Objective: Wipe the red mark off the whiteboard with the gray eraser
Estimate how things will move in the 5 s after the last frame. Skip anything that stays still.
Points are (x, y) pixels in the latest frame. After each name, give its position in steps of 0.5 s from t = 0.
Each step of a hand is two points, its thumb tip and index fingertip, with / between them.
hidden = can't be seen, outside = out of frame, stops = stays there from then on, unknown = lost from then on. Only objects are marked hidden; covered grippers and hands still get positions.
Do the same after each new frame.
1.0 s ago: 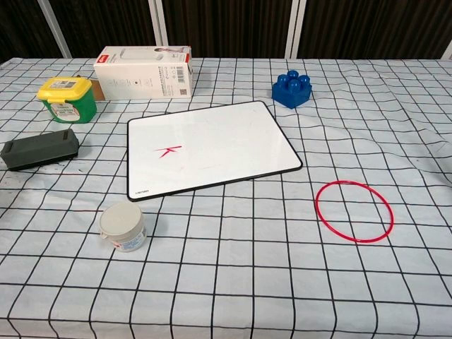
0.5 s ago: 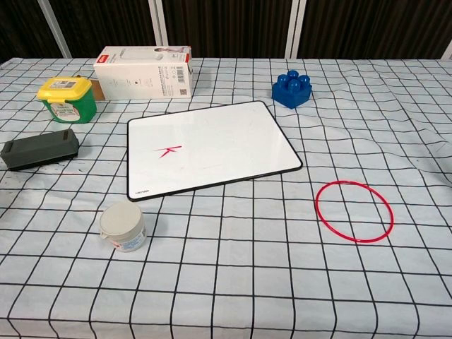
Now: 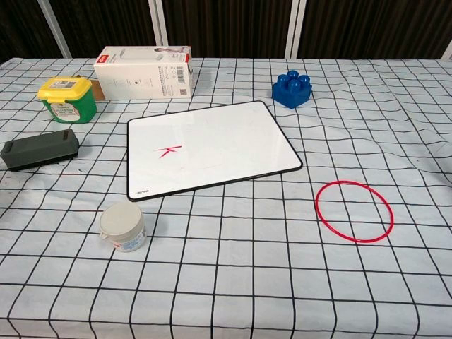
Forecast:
gray eraser: (40, 150) (40, 150) (40, 150) (40, 150) (40, 150) (40, 150) (41, 150) (52, 134) (93, 109) (142, 113) (169, 130)
left robot hand: outside outside outside (12, 145)/(20, 103) (30, 160)/(39, 130) (36, 158)/(40, 136) (37, 159)/(39, 138) (48, 146)/(51, 123) (86, 123)/(93, 97) (132, 127)/(142, 102) (160, 141)/(169, 118)

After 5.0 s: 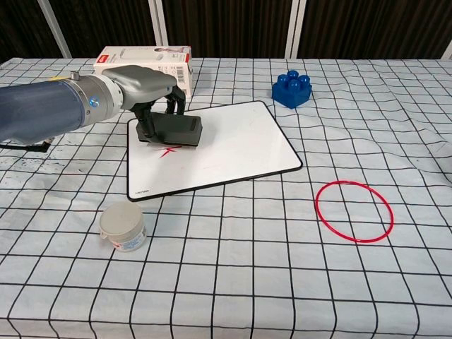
gray eraser: (169, 130) (169, 136) (171, 143) (172, 146) (167, 133) (162, 117) (133, 95) (50, 102) (35, 126) (42, 143) (45, 147)
left robot hand: (160, 141)/(169, 118) (158, 148)/(169, 124) (160, 155)/(172, 131) (162, 159)/(173, 134) (159, 146)/(167, 122) (155, 131)/(161, 106) (122, 110)/(133, 83) (36, 116)/(52, 89) (21, 139)/(36, 114) (28, 156)/(43, 129) outside

